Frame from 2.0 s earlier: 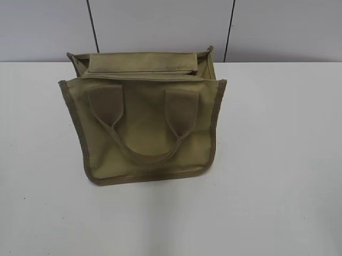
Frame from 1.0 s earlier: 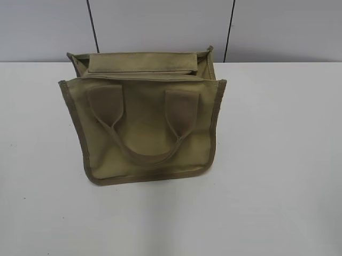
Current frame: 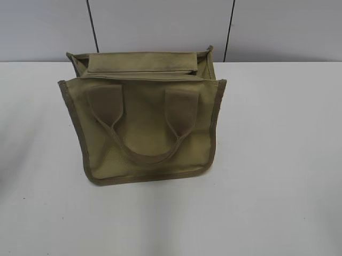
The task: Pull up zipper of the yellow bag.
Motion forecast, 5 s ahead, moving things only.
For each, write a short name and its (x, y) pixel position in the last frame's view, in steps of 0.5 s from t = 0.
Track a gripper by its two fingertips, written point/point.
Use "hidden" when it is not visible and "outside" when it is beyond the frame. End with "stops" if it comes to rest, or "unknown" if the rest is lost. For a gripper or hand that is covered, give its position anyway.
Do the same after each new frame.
robot's left gripper: outside (48, 100)/(65, 106) (86, 132)/(97, 138) (93, 127)/(105, 134) (92, 121)/(103, 129) (94, 108)/(103, 116) (99, 111)/(105, 117) (101, 112)/(101, 112) (99, 103)/(100, 104) (71, 67)/(71, 67) (63, 34)/(64, 34)

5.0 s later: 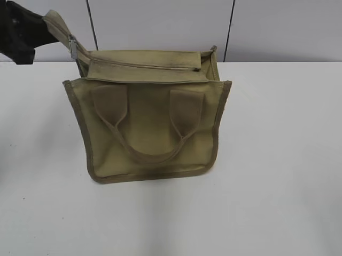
robot's left gripper: (62, 32)/(63, 32) (62, 34)/(62, 34) (61, 34)/(62, 35) (61, 34)/(62, 35) (63, 35)/(63, 36) (65, 36)/(65, 36) (65, 35)/(65, 36) (61, 36)/(61, 36) (55, 35)/(56, 35) (50, 42)/(51, 42) (53, 42)/(53, 42)
robot's right gripper: outside (334, 110)/outside (149, 52)/(178, 52) (59, 48)/(81, 50) (65, 55)/(83, 58) (70, 55)/(77, 57) (71, 57)/(71, 57) (96, 53)/(96, 53) (132, 67)/(132, 67) (188, 73)/(188, 73) (212, 60)/(213, 59)

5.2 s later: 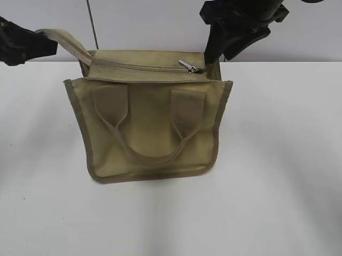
robot's left gripper: (49, 45)/(56, 49) (36, 111)/(54, 112) outside outside (6, 137)/(32, 143) (4, 179)/(25, 201) outside stops
robot's right gripper: (205, 60)/(223, 58) (211, 33)/(241, 28) (235, 47)/(270, 32) outside outside outside stops

